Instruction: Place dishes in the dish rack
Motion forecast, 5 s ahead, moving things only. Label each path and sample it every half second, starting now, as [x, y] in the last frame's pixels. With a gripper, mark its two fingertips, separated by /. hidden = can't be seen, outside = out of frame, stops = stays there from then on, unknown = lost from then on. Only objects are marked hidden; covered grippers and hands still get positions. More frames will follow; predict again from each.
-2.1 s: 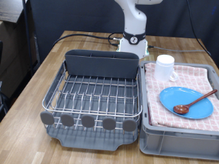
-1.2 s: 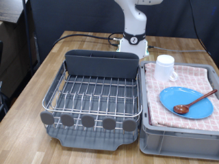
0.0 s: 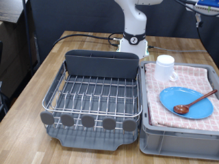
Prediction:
brown wooden spoon: [193, 103] [193, 103] [193, 103] [193, 103] [193, 103] [193, 103] [194, 103] [195, 103] [199, 97] [196, 87] [185, 75]
gripper: [200, 28]/outside [198, 41]/outside [194, 55]/[218, 65] [194, 70]/[218, 80] [192, 83]/[215, 93] [188, 91]/[211, 101] [187, 95]/[207, 105] [194, 99]/[201, 102] [200, 96]/[203, 97] [202, 85]/[204, 86] [197, 76]/[199, 77]

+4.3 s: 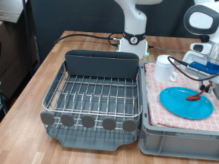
brown wooden spoon: [201, 93] [190, 80] [178, 67] [167, 55] [158, 48] [148, 41] [134, 37] [125, 35] [123, 34] [124, 35] [122, 38]
gripper: [201, 90]/[204, 91] [199, 76]/[202, 77] [187, 69]/[189, 71] [173, 55]/[174, 57] [165, 50]/[166, 51] [154, 43]/[154, 44] [139, 39]/[139, 40] [129, 35]/[129, 36] [129, 33]/[129, 34] [130, 34]/[131, 35] [128, 36]/[128, 37]

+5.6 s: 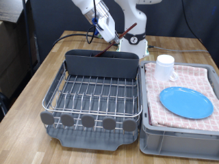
brown wooden spoon: [113, 43] [111, 46] [108, 56] [110, 59] stops
gripper: [119, 40]/[119, 41] [117, 43]/[117, 43] [112, 47]/[112, 48] [108, 49]/[108, 54] [110, 42]/[108, 51] [116, 26]/[118, 34] [126, 22]/[137, 31] [129, 29]/[144, 39] [146, 33]/[165, 43] [162, 32]/[185, 41] [166, 48]/[190, 54]

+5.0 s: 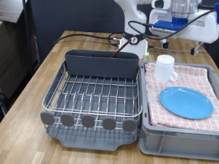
blue oval plate: [186, 103] [186, 103] [186, 103] [186, 103] [186, 103] [186, 103] [186, 103] [187, 103] [191, 104] [195, 105] [195, 105]
gripper: [166, 48]/[190, 54] [165, 62]/[188, 67] [162, 72]/[183, 77] [162, 79]/[184, 80] [160, 80]/[181, 83] [160, 84]/[181, 85] [160, 87]/[180, 88] [161, 89]/[182, 89] [167, 89]/[177, 89] [171, 89]/[172, 89] [171, 90]/[171, 90]

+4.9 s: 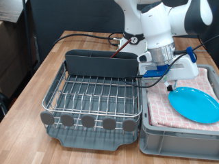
blue oval plate: [195, 105] [193, 105] [191, 104] [189, 100] [191, 101] [189, 104] stops
gripper: [171, 89]/[172, 89] [169, 90]/[169, 90] [168, 86]/[168, 86] [169, 80]/[169, 80] [170, 80]/[170, 80] [167, 86]/[168, 86] [160, 89]/[174, 90] [159, 91]/[180, 91] [160, 91]/[182, 92] [167, 91]/[175, 92] [171, 92]/[171, 92]

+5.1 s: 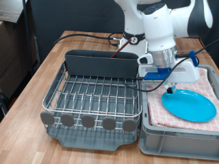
blue oval plate: [189, 106] [189, 106] [189, 106] [189, 106] [189, 106] [191, 107] [198, 108] [195, 107] [188, 101] [181, 93] [177, 86]
gripper: [171, 92]/[171, 92] [170, 91]/[175, 91] [162, 88]/[180, 90] [161, 88]/[182, 90] [162, 90]/[184, 91] [167, 92]/[181, 93] [173, 93]/[175, 93] [171, 93]/[171, 93] [166, 84]/[166, 84] [161, 75]/[162, 75] [156, 62]/[156, 62]

